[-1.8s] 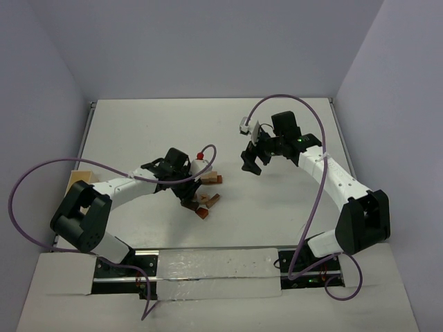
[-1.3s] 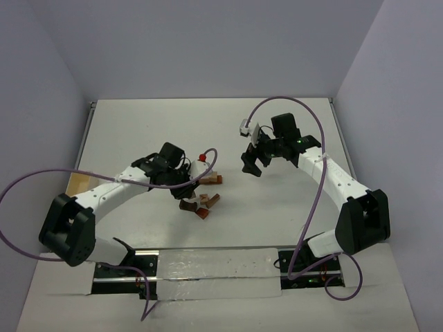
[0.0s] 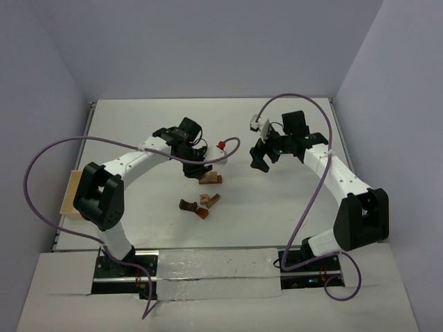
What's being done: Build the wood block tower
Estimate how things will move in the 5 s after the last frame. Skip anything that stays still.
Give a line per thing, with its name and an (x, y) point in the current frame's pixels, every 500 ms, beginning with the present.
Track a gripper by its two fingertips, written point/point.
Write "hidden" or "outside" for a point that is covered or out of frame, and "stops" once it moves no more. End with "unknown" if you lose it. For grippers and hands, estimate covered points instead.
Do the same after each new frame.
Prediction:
left gripper: (200, 178)/(206, 171) (201, 177)/(207, 170) (202, 176)/(208, 169) (202, 176)/(208, 169) (203, 176)/(208, 169) (202, 177)/(210, 169) (195, 170)/(207, 160) (177, 157)/(189, 146) (152, 156)/(161, 151) (151, 157)/(161, 150) (148, 155)/(159, 149)
right gripper: (252, 165)/(267, 172) (252, 165)/(268, 172) (252, 166)/(268, 172) (252, 166)/(268, 172) (252, 166)/(268, 172) (252, 166)/(268, 172) (252, 166)/(268, 172) (243, 172)/(256, 179) (216, 189)/(217, 198) (202, 193)/(203, 201) (199, 193)/(201, 200)

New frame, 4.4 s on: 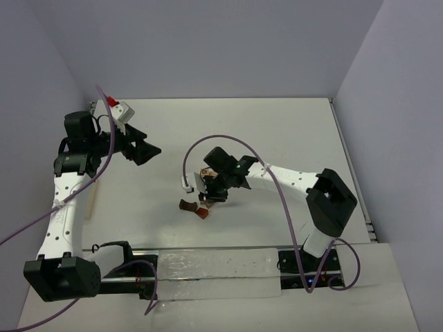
light wood letter cube: (204, 199) (204, 199) (204, 199) hidden (206, 195) (215, 180) (220, 170) (215, 172) stops
right gripper: (203, 193)/(204, 201) (199, 192)/(201, 200) (199, 194)/(201, 202) (199, 196)/(203, 204) (201, 191)/(205, 199) (211, 176)/(215, 184) (216, 166)/(221, 173) (211, 168)/(217, 175) stops

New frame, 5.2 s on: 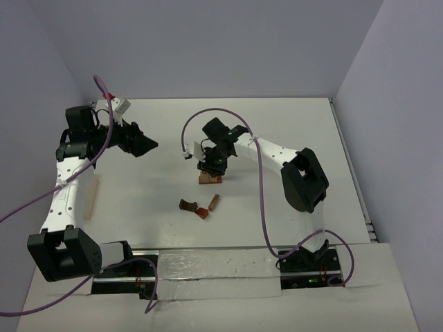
brown rectangular wood block: (214, 202) (214, 202) (214, 202) (214, 202) (214, 202) (214, 202) hidden hidden hidden (211, 182) (208, 182)
left gripper: (148, 151)/(158, 145) (148, 151)/(158, 145) (148, 151)/(158, 145) (148, 151)/(158, 145) (148, 151)/(158, 145) (151, 155)/(155, 146) (161, 160)/(150, 145) (162, 162)/(151, 148) (158, 155)/(147, 147) (171, 161)/(159, 144) (192, 182)/(183, 162)
right gripper: (209, 169)/(214, 176) (209, 169)/(214, 176) (209, 169)/(214, 177) (208, 170)/(215, 181) (213, 173)/(218, 185) (217, 183)/(218, 196) (210, 199)/(214, 214) (210, 200)/(215, 209) (209, 194)/(214, 201) (208, 177)/(211, 183) (205, 177)/(208, 181)

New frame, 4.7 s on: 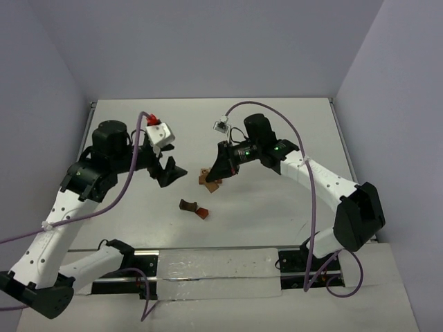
left gripper: (187, 172)/(174, 148) (196, 191)/(190, 174) (189, 206)/(196, 182) (195, 211)/(207, 195) (199, 208)/(215, 199) (202, 206)/(217, 201) (205, 204)/(216, 201) (206, 203)/(215, 200) (202, 207)/(211, 200) (206, 187)/(213, 180) (210, 171)/(214, 165)
right gripper: (207, 178)/(210, 182) (204, 176)/(207, 180) (200, 185)/(203, 189) (199, 194)/(204, 196) (200, 196)/(205, 199) (199, 195)/(204, 198) (199, 196)/(204, 198) (198, 194)/(206, 199) (208, 172)/(215, 178) (244, 145)/(246, 150) (269, 137)/(268, 141)

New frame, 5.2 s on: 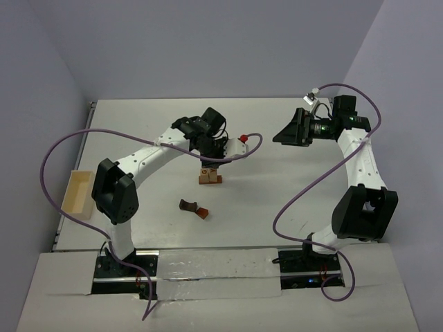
left gripper: (210, 168)/(214, 162) (210, 170)/(215, 164) (210, 171)/(214, 165) (209, 171)/(214, 165) (210, 173)/(214, 166) (210, 173)/(215, 166) (210, 174)/(216, 166) (209, 177)/(219, 166) (198, 174)/(208, 165) (181, 206)/(192, 180) (180, 213)/(190, 190)
right gripper: (273, 138)/(273, 142) (273, 138)/(273, 142) (273, 137)/(273, 141) (273, 137)/(273, 141) (273, 137)/(273, 141) (273, 137)/(273, 141) (273, 137)/(273, 141) (272, 137)/(272, 141) (268, 139)/(267, 143) (261, 144)/(260, 148) (259, 146)/(258, 150)

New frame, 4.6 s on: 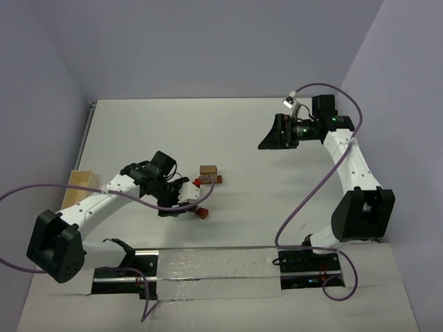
dark wood arch block: (188, 205) hidden hidden hidden hidden (175, 130) (163, 119) stops
left gripper: (177, 215)/(188, 184) (181, 212)/(191, 193) (185, 210)/(192, 200) (187, 208)/(193, 200) (188, 185)/(191, 176) (182, 146)/(180, 136) (172, 135)/(169, 126) stops
right gripper: (259, 145)/(258, 149) (259, 146)/(259, 150) (259, 146)/(258, 150) (258, 144)/(258, 148) (258, 125)/(257, 131) (243, 110)/(245, 119) (207, 113)/(213, 121) (178, 114)/(177, 119) (171, 122)/(171, 127) (168, 122)/(168, 127) (165, 121)/(165, 127)

